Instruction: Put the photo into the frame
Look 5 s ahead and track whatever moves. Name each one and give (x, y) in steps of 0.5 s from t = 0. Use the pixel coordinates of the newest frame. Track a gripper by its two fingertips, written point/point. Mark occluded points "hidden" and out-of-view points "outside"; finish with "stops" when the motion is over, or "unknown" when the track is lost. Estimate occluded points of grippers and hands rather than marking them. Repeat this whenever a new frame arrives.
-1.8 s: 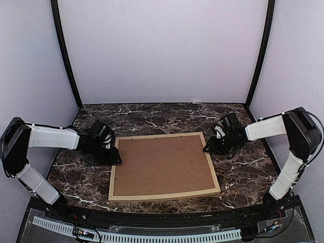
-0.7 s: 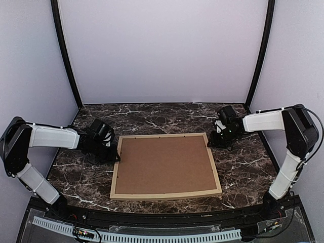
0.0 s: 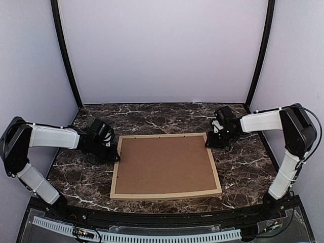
robot's right gripper: (205, 146)/(211, 146) (203, 146)/(208, 147) (203, 144)/(210, 145) (207, 142)/(214, 143) (207, 148)/(214, 148) (207, 147)/(213, 148) (208, 144)/(214, 145) (208, 146)/(214, 147) (207, 147)/(213, 148) (206, 146)/(213, 147) (209, 140)/(217, 141)

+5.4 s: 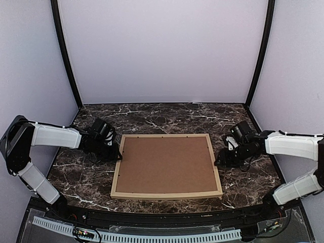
robot's right gripper: (215, 164)/(223, 165) (216, 172)/(224, 174) (213, 172)/(221, 173) (209, 171)/(217, 172) (214, 165)/(222, 166) (216, 170)/(223, 170) (215, 170)/(222, 171) (215, 170)/(222, 171) (215, 171)/(223, 171) (214, 171)/(222, 171) (210, 173)/(218, 174)

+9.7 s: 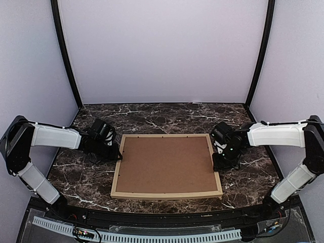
robot's right gripper: (215, 170)/(222, 168) (215, 170)/(222, 169) (214, 171)/(221, 170) (212, 172)/(219, 171) (211, 171)/(218, 170) (215, 163)/(222, 162) (216, 169)/(223, 168) (215, 171)/(222, 169) (213, 172)/(220, 170) (211, 173)/(218, 170) (215, 168)/(222, 165)

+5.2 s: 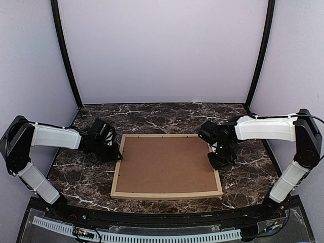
wooden picture frame with brown backing: (167, 165) (167, 165) (167, 165) (167, 165) (167, 165) (167, 165) (167, 165) (167, 165) (167, 165) (167, 163) (162, 158)
robot's left gripper: (119, 159)/(122, 158) (119, 159)/(122, 158) (119, 159)/(122, 158) (119, 159)/(122, 158) (119, 159)/(122, 158) (119, 159)/(122, 158) (119, 159)/(122, 158) (119, 158)/(122, 158) (119, 158)/(122, 158) (118, 159)/(123, 158) (115, 153)/(128, 152)
robot's right gripper: (216, 168)/(223, 165) (215, 171)/(222, 168) (214, 171)/(221, 168) (214, 172)/(220, 168) (214, 172)/(220, 168) (210, 174)/(216, 170) (208, 174)/(215, 170) (210, 162)/(218, 161) (213, 166)/(220, 164) (214, 165)/(218, 165) (210, 153)/(212, 153)

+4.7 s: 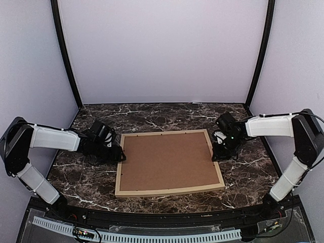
wooden picture frame with brown backing: (167, 161) (158, 155) (155, 153) (154, 153) (153, 160) (153, 168) (152, 170) (160, 169) (172, 169) stops
robot's left gripper: (115, 160)/(125, 159) (124, 137)/(137, 137) (128, 127)/(140, 130) (135, 128)/(139, 130) (129, 137)/(129, 137) (122, 148)/(125, 148) (121, 149)/(129, 149) (123, 154)/(130, 154) (134, 176)/(141, 177) (131, 147)/(142, 148) (123, 139)/(137, 140)
robot's right gripper: (214, 160)/(216, 159) (203, 146)/(205, 146) (197, 141)/(199, 140) (200, 135)/(207, 134) (201, 145)/(213, 146) (199, 159)/(213, 162) (200, 169)/(214, 173) (198, 156)/(211, 159) (193, 136)/(205, 137) (201, 142)/(212, 142) (203, 151)/(208, 152)

